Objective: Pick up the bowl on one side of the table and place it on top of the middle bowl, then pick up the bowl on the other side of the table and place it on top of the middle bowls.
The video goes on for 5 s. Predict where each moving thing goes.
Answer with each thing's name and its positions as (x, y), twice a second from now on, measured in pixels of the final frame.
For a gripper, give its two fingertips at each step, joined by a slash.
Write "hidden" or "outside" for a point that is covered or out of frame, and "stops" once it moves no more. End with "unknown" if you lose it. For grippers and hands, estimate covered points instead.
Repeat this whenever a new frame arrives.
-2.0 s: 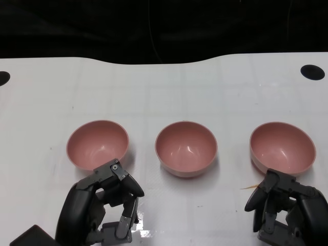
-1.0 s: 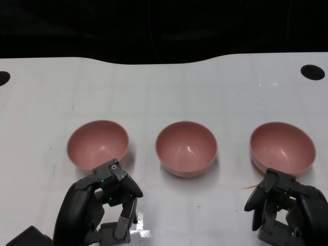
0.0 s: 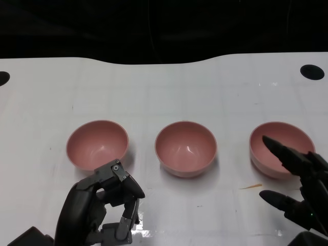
pink bowl: (282, 150) (282, 150) (282, 145) (282, 139) (262, 124) (215, 114) (189, 133) (188, 143) (188, 139) stops
left gripper: (138, 222)/(144, 197) (138, 223)/(144, 198) (139, 223)/(145, 199) (140, 223)/(146, 200) (141, 222)/(146, 200) (142, 223)/(147, 200) (143, 224)/(148, 202) (145, 226)/(150, 204) (147, 224)/(152, 203) (146, 222)/(151, 201) (146, 221)/(151, 200)
right gripper: (260, 193)/(263, 137) (272, 184)/(271, 131) (268, 176)/(268, 135) (265, 167)/(265, 139) (246, 154)/(246, 133) (208, 147)/(205, 126) (189, 164)/(181, 141) (186, 174)/(175, 147) (180, 173)/(164, 137) (201, 179)/(186, 134) (221, 192)/(206, 165)

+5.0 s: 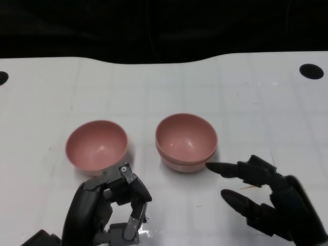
pink bowl: (98, 148) (98, 148) (98, 148) (98, 148) (98, 148) (102, 140) (111, 122) (142, 104) (182, 107) (199, 112) (205, 119)
left gripper: (146, 221)/(151, 200) (148, 210)/(151, 178) (150, 199)/(150, 156) (128, 191)/(129, 127) (109, 180)/(122, 132) (106, 168)/(123, 140) (120, 155)/(124, 131) (149, 141)/(148, 119) (181, 144)/(186, 122) (193, 149)/(201, 127) (196, 153)/(208, 136)
right gripper: (221, 192)/(206, 165) (235, 211)/(222, 187) (249, 231)/(237, 209) (248, 231)/(237, 212) (247, 231)/(235, 212) (247, 229)/(234, 211) (247, 229)/(234, 212) (246, 230)/(233, 212) stops

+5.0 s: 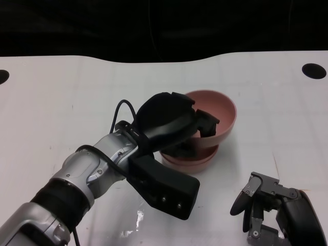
pink bowl: (205, 119) (195, 116) (191, 124) (189, 132) (189, 136) stops
left gripper: (196, 153)/(208, 136) (185, 151)/(198, 136) (181, 157)/(194, 142) (181, 166)/(195, 145) (184, 175)/(206, 133) (180, 177)/(200, 117) (162, 179)/(170, 131) (145, 199)/(149, 168) (137, 218)/(144, 191) (135, 221)/(143, 193) (134, 222)/(142, 195)
right gripper: (244, 231)/(231, 214) (244, 231)/(230, 214) (244, 231)/(230, 214) (243, 231)/(230, 214) (243, 231)/(229, 214) (242, 231)/(228, 213) (242, 232)/(228, 214) (243, 234)/(229, 216) (246, 234)/(233, 217) (248, 231)/(237, 215) (250, 229)/(239, 214)

